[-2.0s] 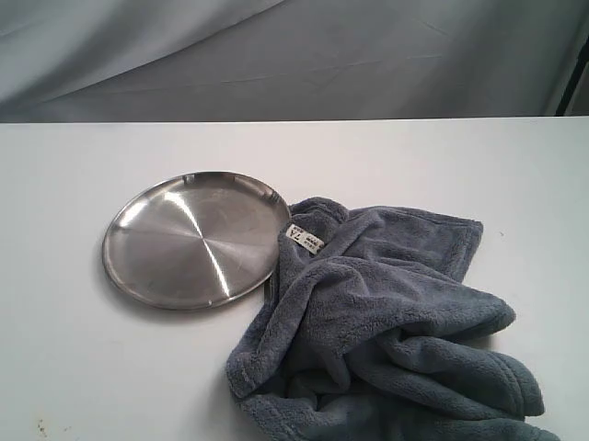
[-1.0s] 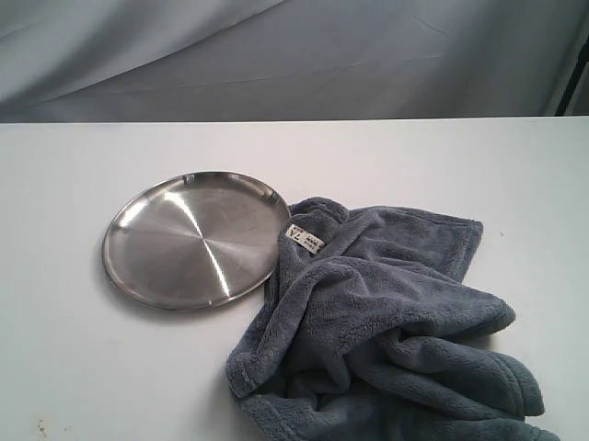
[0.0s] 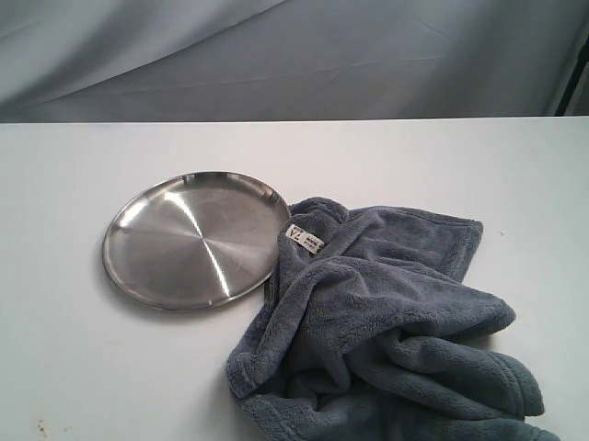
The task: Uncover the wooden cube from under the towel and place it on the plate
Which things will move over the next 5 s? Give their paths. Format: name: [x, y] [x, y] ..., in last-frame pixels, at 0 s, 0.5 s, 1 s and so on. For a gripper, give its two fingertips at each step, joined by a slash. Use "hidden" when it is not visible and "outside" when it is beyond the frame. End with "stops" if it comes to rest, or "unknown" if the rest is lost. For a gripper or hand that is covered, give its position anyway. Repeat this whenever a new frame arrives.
robot's left gripper: outside outside outside outside outside [81, 402]/[81, 402] [325, 366]/[325, 367] [394, 213]/[395, 213] [246, 151]/[246, 151] [156, 238]/[156, 238] [333, 370]/[333, 370]

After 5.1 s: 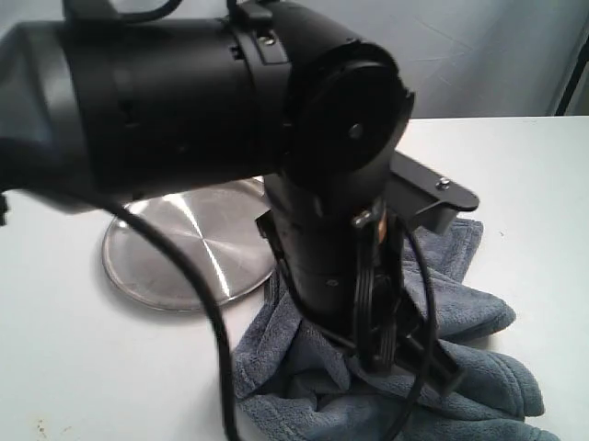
grey towel: [385, 329] [385, 329] [385, 329] [385, 329] [383, 328] [387, 319] [410, 280] [450, 194] [502, 188] [525, 234] [491, 283]
robot's left gripper: [360, 350]/[360, 350] [391, 286]/[418, 319] [366, 275]/[410, 341] [368, 296]/[398, 343] [380, 314]/[383, 318] [394, 242]/[396, 245] [428, 95]/[432, 99] outside outside outside [491, 214]/[495, 217]

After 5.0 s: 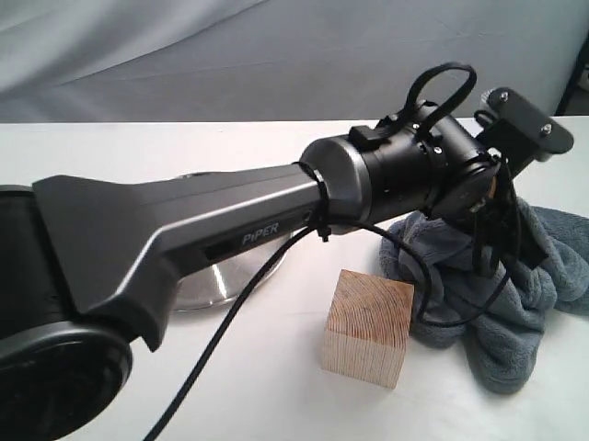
robot's left gripper: [491, 214]/[495, 217] [441, 212]/[505, 270] [423, 147]/[516, 191] [376, 195]/[457, 219] [383, 233]/[438, 253] [379, 240]/[379, 241] [285, 322]/[311, 327] [271, 345]/[317, 366] [273, 274]/[366, 317] [344, 237]/[449, 261] [327, 270]/[424, 293]

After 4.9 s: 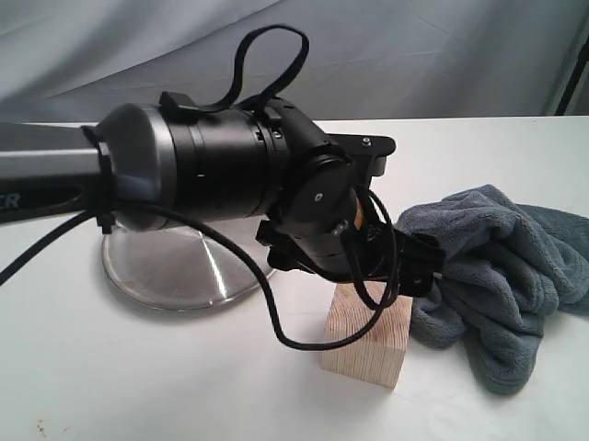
wooden cube: [368, 328] [368, 328] [368, 328] [368, 328] [368, 328] [368, 328] [366, 327] [365, 326] [344, 296] [291, 231] [209, 194]
robot's left gripper: [324, 269]/[421, 289] [333, 287]/[428, 322] [330, 301]/[422, 336] [327, 329]/[418, 362] [328, 328]/[417, 364] [331, 329]/[414, 362] [334, 330]/[409, 361] [333, 332]/[409, 363] [334, 288]/[411, 318] [276, 231]/[347, 244] [185, 198]/[251, 206]

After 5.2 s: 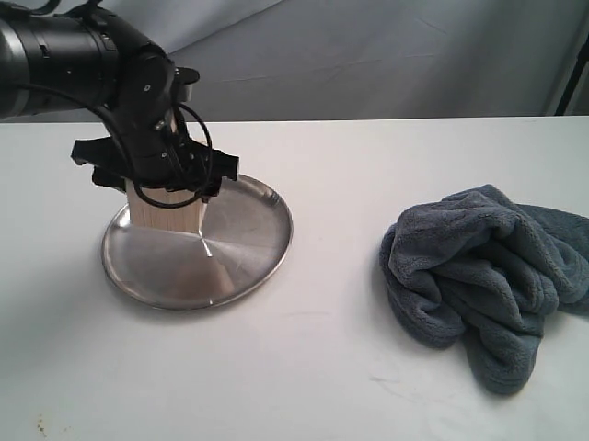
wooden cube: [168, 186] [173, 193] [184, 218] stops
robot's left gripper: [145, 191]/[212, 198] [153, 199]/[215, 196] [162, 226]/[221, 226] [162, 224]/[228, 227] [161, 191]/[229, 191] [162, 137]/[216, 141] [114, 93]/[115, 93] outside outside outside outside

